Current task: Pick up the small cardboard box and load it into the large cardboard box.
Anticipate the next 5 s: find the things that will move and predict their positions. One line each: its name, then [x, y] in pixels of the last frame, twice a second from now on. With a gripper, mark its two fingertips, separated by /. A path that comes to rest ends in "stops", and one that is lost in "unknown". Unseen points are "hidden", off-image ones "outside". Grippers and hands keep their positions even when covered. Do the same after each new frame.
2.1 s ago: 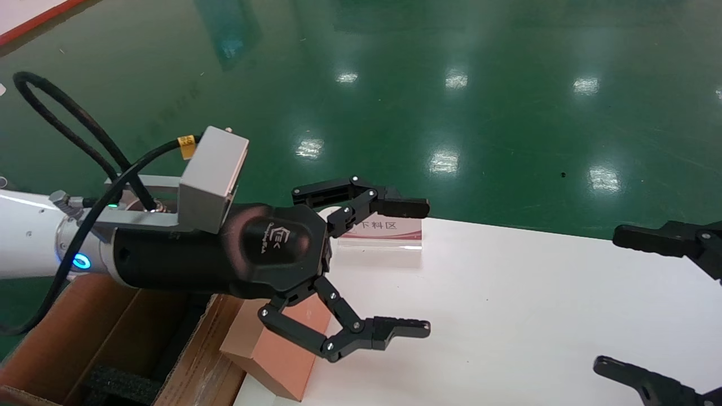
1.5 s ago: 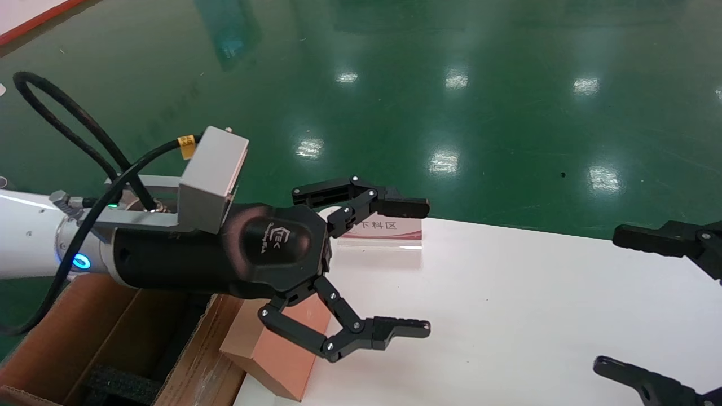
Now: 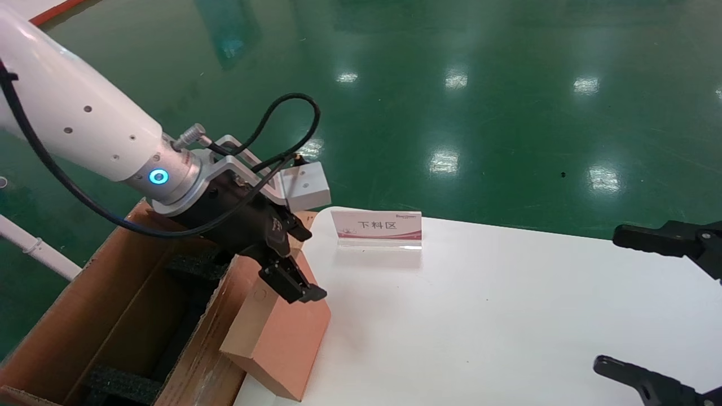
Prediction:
robot's left gripper: [331, 287]/[324, 236] [310, 295]/[299, 246] [283, 318]/[269, 270] [282, 334]/[265, 286] [286, 334]/[268, 286] [287, 339]/[268, 291] [282, 344]/[263, 296] [280, 347]/[261, 300] [291, 341]/[271, 295] [286, 332]/[267, 292] [284, 328]/[266, 290]

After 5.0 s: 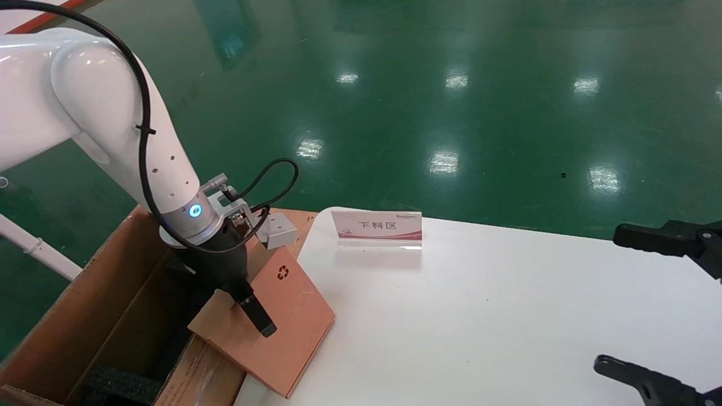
small cardboard box: [264, 320] [264, 320] [264, 320] [278, 283] [216, 208] [117, 195] [77, 269] [78, 301] [81, 308] [81, 300] [86, 297]
robot's left gripper: [284, 328]/[266, 290] [284, 327]/[266, 291] [283, 325]/[269, 296] [299, 291]/[291, 272] [253, 183]/[246, 168] [140, 192]/[131, 179] [103, 260]/[93, 250] [107, 285]/[96, 278] [110, 288]/[98, 282] [107, 281]/[96, 275] [113, 280]/[101, 274]
robot's right gripper: outside outside outside [706, 404]/[714, 332] [701, 374]/[703, 354] [701, 367]/[702, 360] [701, 367]/[702, 359] [701, 381]/[705, 348] outside/[721, 324] outside outside

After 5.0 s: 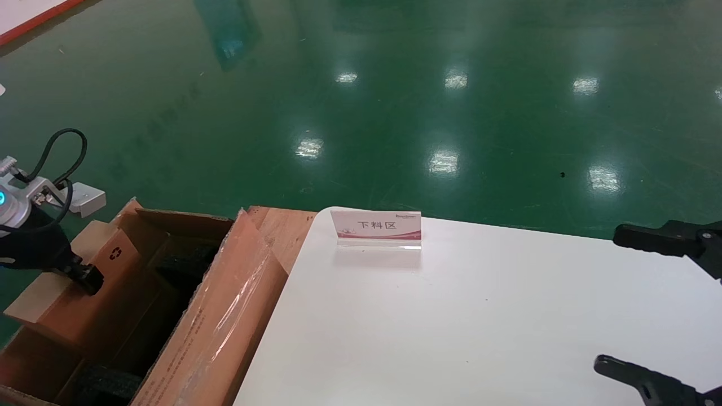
small cardboard box: [86, 297] [92, 294] [90, 301] [90, 301] [114, 307] [144, 325] [158, 348] stops
robot's left gripper: [113, 280]/[101, 274] [116, 280]/[105, 274] [114, 284]/[102, 279] [113, 285]/[101, 280] [116, 287]/[97, 278] [139, 270]/[109, 255] [196, 244]/[168, 217] [237, 251]/[216, 215] [289, 259]/[277, 210] [355, 286]/[352, 221] [412, 320]/[414, 231]

